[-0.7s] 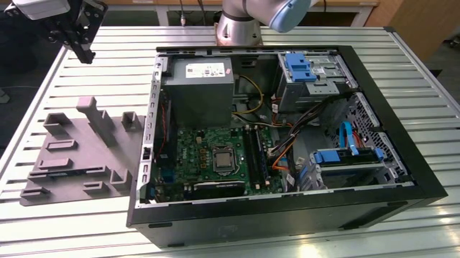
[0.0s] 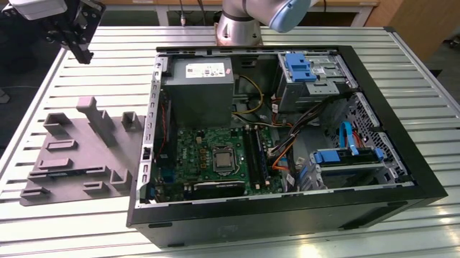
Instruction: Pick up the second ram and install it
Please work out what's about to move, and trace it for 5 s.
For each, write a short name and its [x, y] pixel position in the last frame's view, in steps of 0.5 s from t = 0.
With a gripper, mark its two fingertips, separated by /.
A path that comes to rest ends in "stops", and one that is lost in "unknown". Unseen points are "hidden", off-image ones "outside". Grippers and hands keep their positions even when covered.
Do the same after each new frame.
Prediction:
gripper: [89, 63]/[89, 63] [88, 63]/[87, 63] [86, 64]/[86, 64] [85, 64]/[85, 64] [84, 65]/[84, 65] [83, 67]/[83, 67] [78, 73]/[77, 73] [77, 74]/[76, 74] [76, 74]/[75, 74] stops

